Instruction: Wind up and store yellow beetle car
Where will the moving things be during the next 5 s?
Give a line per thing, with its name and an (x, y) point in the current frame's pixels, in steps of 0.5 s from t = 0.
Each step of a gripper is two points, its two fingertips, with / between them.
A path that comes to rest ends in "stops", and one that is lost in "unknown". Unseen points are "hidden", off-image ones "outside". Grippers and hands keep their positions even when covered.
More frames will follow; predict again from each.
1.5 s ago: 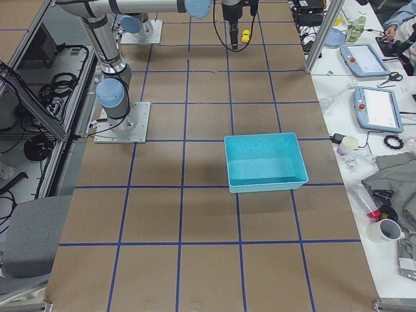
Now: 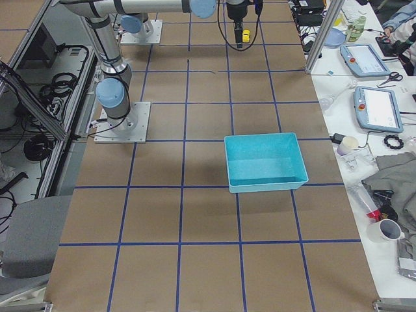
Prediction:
robot's left gripper: outside outside outside outside outside outside (239, 3)/(249, 8) (241, 18)/(254, 20) (243, 29)/(256, 30) (242, 34)/(254, 35) (244, 36)/(251, 36)
robot's right gripper: (240, 34)/(240, 48) (244, 34)/(244, 47) (240, 37)/(240, 50) (238, 37)/(239, 50) (237, 38)/(239, 51) (236, 41)/(239, 53) (231, 42)/(235, 54) stops

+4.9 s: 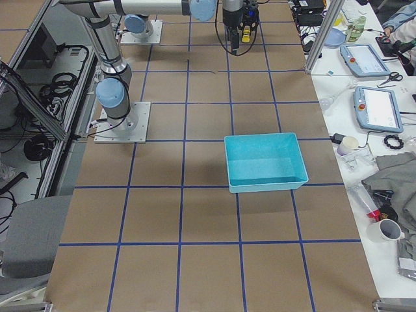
yellow beetle toy car: (246, 34) (247, 37) (248, 40) (248, 42) (248, 37) (248, 33) (247, 28) (248, 40) (249, 57) (251, 73) (251, 92)
robot's left gripper: (243, 35)/(252, 36) (246, 35)/(253, 35) (247, 41)/(254, 41) (246, 44)/(253, 43) (246, 41)/(253, 41) (246, 35)/(252, 34) (245, 29)/(251, 29) (244, 23)/(250, 23) (244, 18)/(256, 17) (246, 6)/(258, 7) outside

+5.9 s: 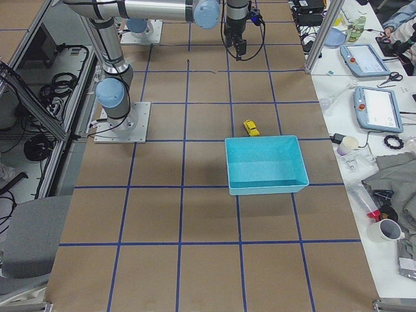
yellow beetle toy car: (251, 128) (251, 128) (251, 128) (251, 128) (251, 129) (253, 129) (259, 131) (264, 138) (262, 157) (261, 172) (260, 172)
robot's right gripper: (230, 50)/(240, 62) (238, 77)/(255, 86) (247, 108)/(266, 110) (245, 126)/(261, 124) (243, 130)/(258, 127) (248, 128)/(256, 127) (255, 115)/(265, 114) (257, 140)/(267, 140) (254, 166)/(264, 166) (255, 169)/(268, 168) (252, 136)/(273, 140)

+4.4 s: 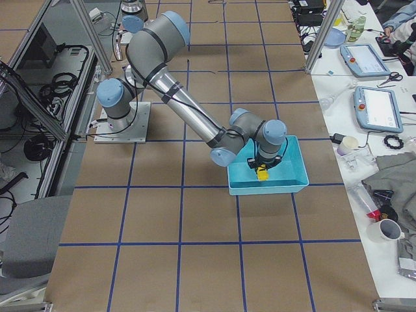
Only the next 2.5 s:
robot's right gripper: (255, 170)/(265, 169) (252, 151)/(272, 153) (253, 92)/(272, 100) (243, 54)/(255, 65) (237, 38)/(244, 49) (235, 42)/(240, 54)

